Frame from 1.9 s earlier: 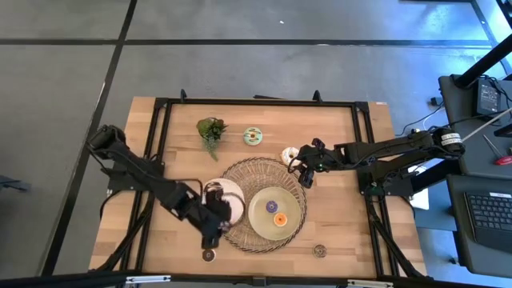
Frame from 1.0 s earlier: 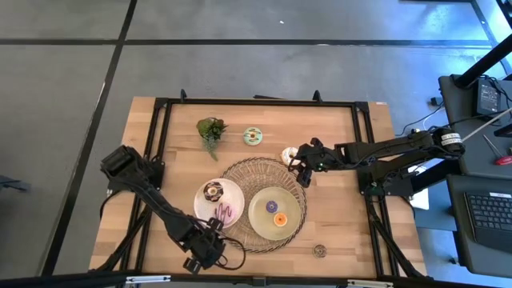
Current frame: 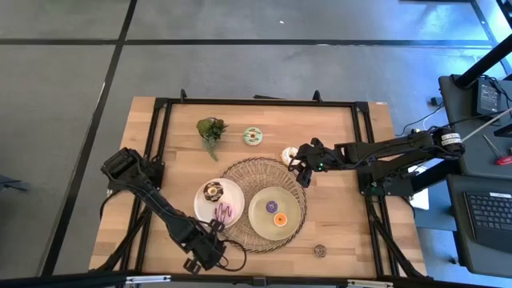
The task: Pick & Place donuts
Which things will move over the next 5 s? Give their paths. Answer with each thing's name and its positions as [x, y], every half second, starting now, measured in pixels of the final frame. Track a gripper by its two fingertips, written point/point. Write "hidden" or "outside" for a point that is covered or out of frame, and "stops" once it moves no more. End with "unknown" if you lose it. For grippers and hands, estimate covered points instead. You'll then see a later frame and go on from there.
robot's left gripper: [215, 251]/[213, 254] [216, 252]/[215, 253] [248, 219]/[248, 219] [267, 210]/[267, 210] [269, 217]/[269, 217] [268, 215]/[268, 215] [268, 213]/[268, 215] [267, 210]/[268, 216] [268, 208]/[268, 215] [272, 202]/[271, 209] [259, 186]/[257, 193]
robot's right gripper: [291, 166]/[295, 159] [292, 166]/[295, 159] [292, 166]/[295, 159] [293, 166]/[296, 159] [294, 165]/[297, 158] [294, 166]/[297, 158] [294, 166]/[297, 159] [294, 166]/[297, 159] [296, 189]/[296, 182] [310, 215]/[309, 206] [319, 231]/[320, 224]

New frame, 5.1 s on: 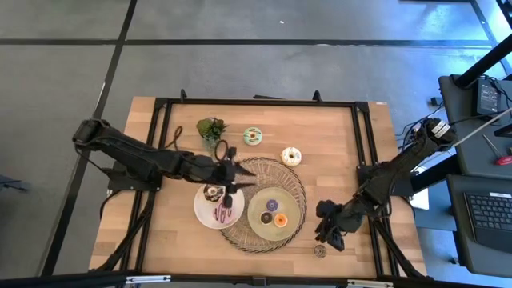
robot's left gripper: [257, 177]/[256, 184] [254, 165]/[255, 173] stops
robot's right gripper: [316, 238]/[316, 232] [310, 242]/[310, 238] [312, 234]/[313, 228] [325, 250]/[326, 244] [321, 247]/[322, 242] [323, 252]/[324, 246] [321, 253]/[321, 247] [320, 253]/[321, 248] [321, 253]/[321, 248] [328, 244]/[328, 244] [296, 203]/[296, 203]

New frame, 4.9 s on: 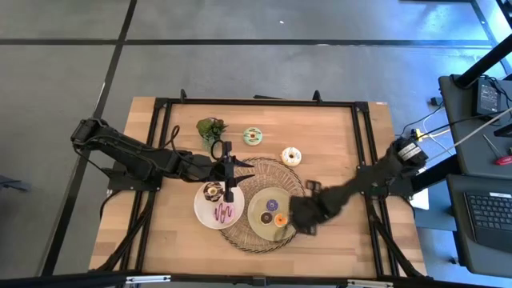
robot's left gripper: [254, 166]/[254, 174] [254, 167]/[254, 174] [254, 167]/[254, 174] [254, 167]/[254, 174] [254, 167]/[254, 174] [254, 167]/[254, 174] [261, 142]/[263, 149] [258, 113]/[261, 118] [254, 112]/[260, 117] [254, 120]/[262, 126] [246, 127]/[254, 132]
robot's right gripper: [305, 209]/[305, 209] [285, 205]/[285, 205] [284, 206]/[284, 206] [284, 208]/[284, 204] [290, 206]/[290, 200] [297, 202]/[297, 195] [294, 197]/[294, 190] stops

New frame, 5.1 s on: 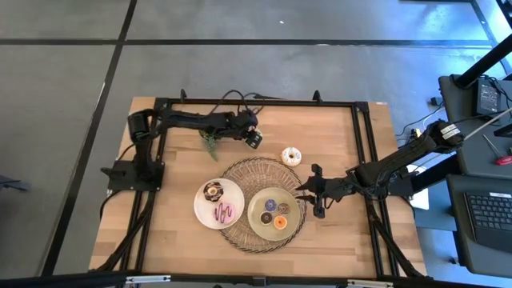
mint green donut: [253, 136] [253, 136] [254, 135] [258, 131] hidden hidden hidden hidden [232, 197] stops
robot's left gripper: [246, 130]/[254, 135] [245, 133]/[253, 137] [248, 134]/[250, 135] [250, 134]/[250, 134] [227, 181]/[227, 181] [228, 194]/[228, 194] [229, 191]/[231, 193] [229, 190]/[231, 193] [229, 187]/[232, 192] [232, 169]/[236, 175] [232, 158]/[237, 165]
robot's right gripper: [296, 197]/[296, 190] [296, 197]/[296, 190] [296, 197]/[296, 190] [296, 197]/[297, 190] [296, 197]/[297, 190] [296, 197]/[296, 190] [297, 197]/[297, 190] [297, 197]/[297, 190] [297, 197]/[297, 190] [294, 188]/[295, 181] [291, 162]/[293, 156]

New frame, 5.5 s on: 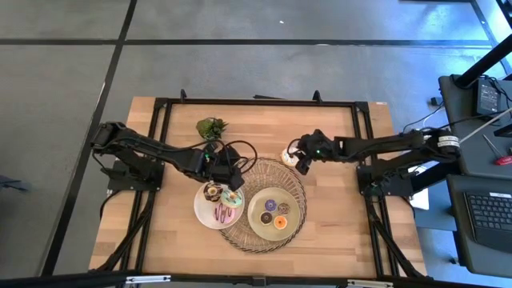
white sprinkled donut: [291, 157] [291, 157] [288, 157] [278, 159] [271, 161] [271, 163] [272, 165] [272, 165] [271, 165] [243, 183] [221, 205]
robot's left gripper: [232, 158]/[237, 164] [233, 157]/[238, 163] [233, 157]/[238, 163] [237, 156]/[242, 162] [256, 158]/[260, 164] [265, 162]/[269, 167] [266, 159]/[270, 164] [266, 161]/[270, 165] [268, 163]/[268, 164] [243, 178]/[243, 179] [215, 200]/[215, 200]
robot's right gripper: [294, 154]/[297, 148] [294, 155]/[302, 147] [293, 155]/[299, 149] [293, 153]/[293, 152] [273, 155]/[273, 154] [275, 158]/[275, 157] [275, 162]/[275, 160] [275, 162]/[275, 161] [275, 167]/[276, 163] [292, 167]/[295, 157] [299, 167]/[303, 158]

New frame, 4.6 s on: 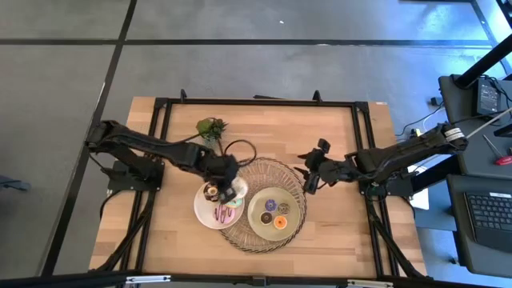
white sprinkled donut: [236, 188] [217, 210] [213, 208] [209, 206] stops
robot's left gripper: [233, 183]/[233, 183] [212, 204]/[212, 204] [203, 208]/[203, 209] [203, 201]/[203, 202] [204, 197]/[204, 200] [204, 195]/[205, 201] [204, 192]/[205, 200] [210, 181]/[212, 190] [232, 176]/[232, 185] [225, 153]/[226, 162] [209, 148]/[209, 156]
robot's right gripper: [294, 168]/[298, 158] [298, 167]/[302, 158] [293, 167]/[297, 157] [292, 166]/[297, 157] [292, 167]/[296, 157] [292, 172]/[295, 162] [292, 172]/[295, 162] [292, 173]/[295, 162] [289, 177]/[290, 167] [308, 170]/[309, 161] [317, 168]/[317, 158]

